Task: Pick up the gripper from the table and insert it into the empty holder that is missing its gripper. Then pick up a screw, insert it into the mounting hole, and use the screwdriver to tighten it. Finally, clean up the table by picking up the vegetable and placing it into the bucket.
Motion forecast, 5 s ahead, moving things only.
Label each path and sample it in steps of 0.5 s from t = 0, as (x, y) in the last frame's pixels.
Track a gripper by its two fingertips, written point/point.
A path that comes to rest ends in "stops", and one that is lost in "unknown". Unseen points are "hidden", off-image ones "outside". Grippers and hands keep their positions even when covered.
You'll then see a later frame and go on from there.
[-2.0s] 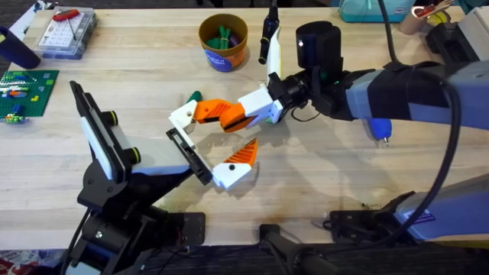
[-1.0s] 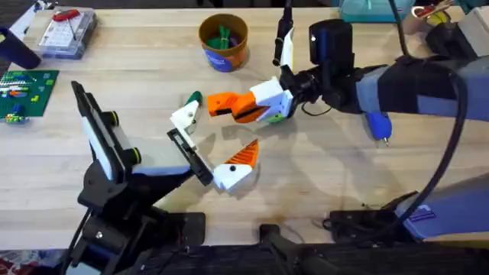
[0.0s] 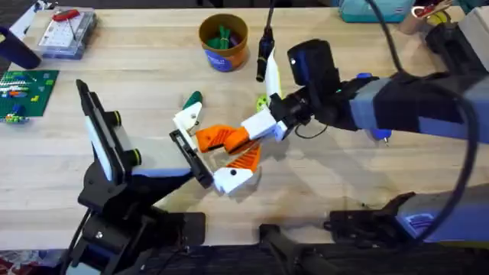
orange gripper finger: (216, 137) (217, 134) (218, 130) (219, 127) (218, 126) (220, 128) (219, 126) (220, 127) stops
right gripper: (225, 143)/(229, 152) (225, 140)/(230, 149) (226, 136)/(230, 145) (226, 133)/(231, 142) (226, 132)/(230, 141) (228, 133)/(232, 143) (228, 132)/(233, 142) (228, 134)/(233, 143) stops

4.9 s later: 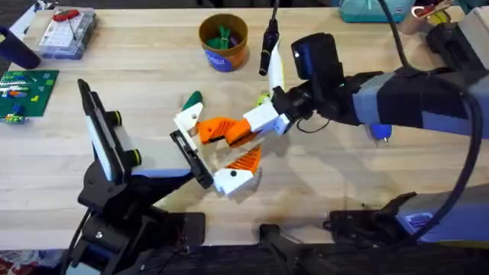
orange gripper finger: (217, 130) (216, 129) (215, 128) (215, 126) (212, 121) (210, 118) (210, 118) (208, 116) (206, 115) (206, 115) (220, 125)
left gripper: (202, 106)/(260, 145) (202, 106)/(260, 145) (202, 106)/(260, 145) (202, 106)/(260, 145) (206, 108)/(262, 148) (204, 107)/(261, 147) (204, 107)/(260, 147) (217, 106)/(259, 145) (229, 105)/(258, 143) (229, 105)/(258, 143) (244, 118)/(267, 162)
right gripper: (225, 136)/(230, 145) (225, 135)/(229, 144) (223, 133)/(228, 142) (222, 131)/(228, 141) (216, 126)/(221, 135) (215, 124)/(219, 133) (214, 122)/(218, 132) (211, 119)/(216, 129) (209, 117)/(214, 126) (209, 117)/(214, 126) (196, 98)/(215, 112)

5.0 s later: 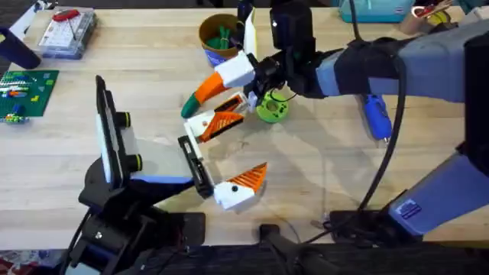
right gripper: (196, 98)/(215, 112) (208, 81)/(215, 106) (221, 85)/(225, 107) (233, 90)/(236, 109) (246, 94)/(246, 110) (233, 111)/(238, 123) (228, 118)/(234, 126) stops

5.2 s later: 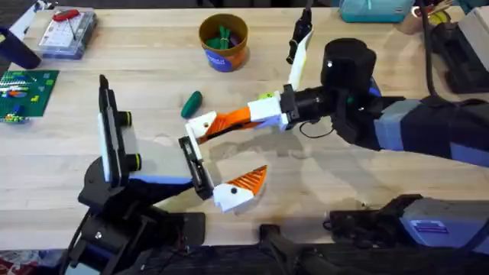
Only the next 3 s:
right gripper: (225, 119)/(230, 127) (224, 119)/(230, 127) (222, 119)/(231, 130) (220, 117)/(231, 133) (231, 83)/(241, 102) (257, 56)/(264, 68) (282, 48)/(287, 50)

